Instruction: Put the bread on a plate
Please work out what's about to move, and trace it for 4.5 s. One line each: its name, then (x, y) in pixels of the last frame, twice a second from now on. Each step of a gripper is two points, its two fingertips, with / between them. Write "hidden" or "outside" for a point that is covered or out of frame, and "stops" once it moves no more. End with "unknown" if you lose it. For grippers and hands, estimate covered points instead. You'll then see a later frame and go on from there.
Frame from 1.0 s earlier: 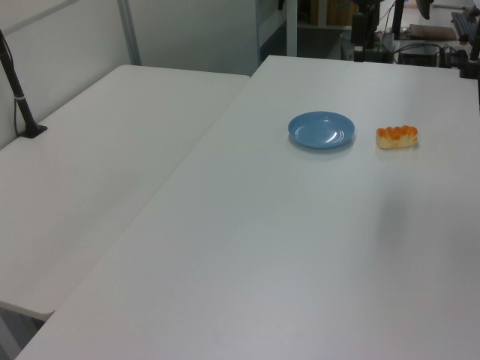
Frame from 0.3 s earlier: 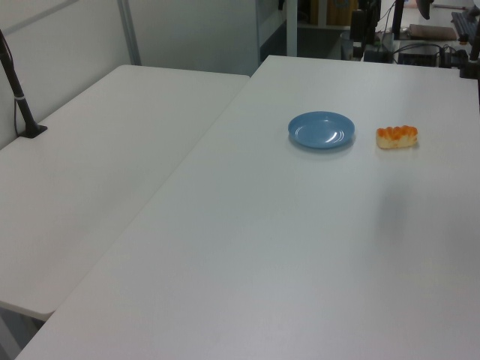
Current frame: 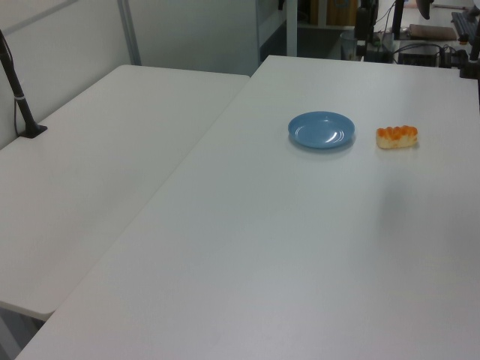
golden bread roll: (397, 137) (397, 137) (397, 137) (397, 137) (387, 124) (346, 99) (324, 115) (321, 127) stops
gripper: (368, 42)/(361, 55) (379, 56)/(379, 69) (393, 105)/(399, 123) (395, 131)/(404, 147) (393, 121)/(396, 130) (350, 101)/(346, 110) (331, 116)/(324, 125) (327, 120)/(320, 132) (329, 103)/(320, 117) (338, 57)/(326, 72)

